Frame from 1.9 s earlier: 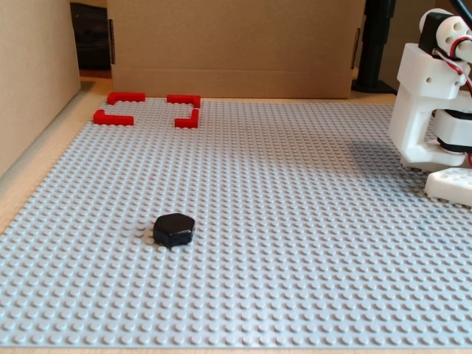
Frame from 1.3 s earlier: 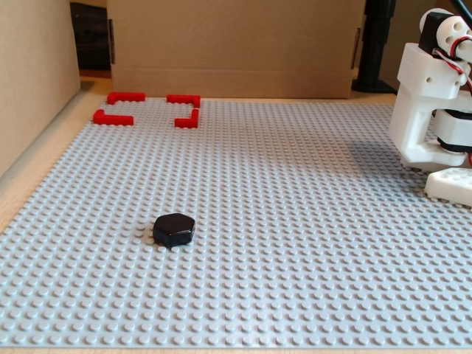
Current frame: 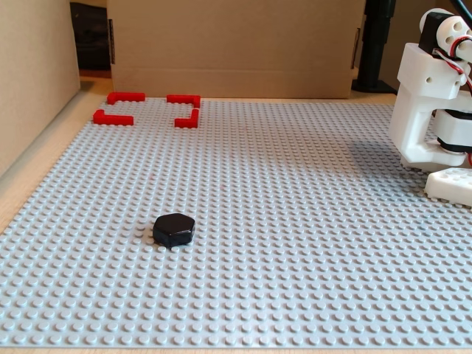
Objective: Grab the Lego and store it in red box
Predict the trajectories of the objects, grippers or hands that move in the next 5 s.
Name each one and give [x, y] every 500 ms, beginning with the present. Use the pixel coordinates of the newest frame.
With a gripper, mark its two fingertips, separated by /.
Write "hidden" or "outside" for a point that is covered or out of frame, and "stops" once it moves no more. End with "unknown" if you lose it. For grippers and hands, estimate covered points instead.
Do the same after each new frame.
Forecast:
white robot gripper: outside outside outside outside outside [217, 114]/[197, 101] [184, 210]/[167, 189] [159, 180]/[136, 153] [168, 218]/[142, 185] [180, 248]/[148, 210] [191, 265]/[156, 228]

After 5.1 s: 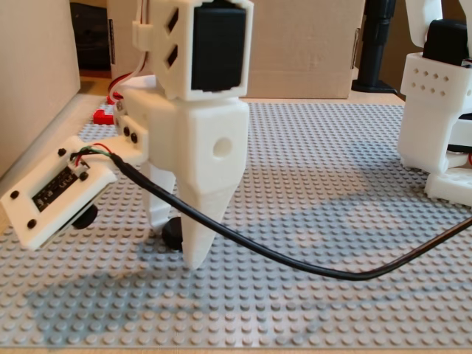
black hexagonal Lego piece: [182, 233] [194, 214] [210, 209] [209, 207] [205, 187] [200, 142] hidden hidden hidden [166, 105] [166, 105]
white robot gripper: [193, 268]/[158, 232] [167, 224]/[149, 195] [202, 215]/[181, 186] [218, 216]/[197, 189] [219, 203]/[200, 181] [213, 157]/[195, 138] outside outside outside [161, 51]/[170, 46] outside

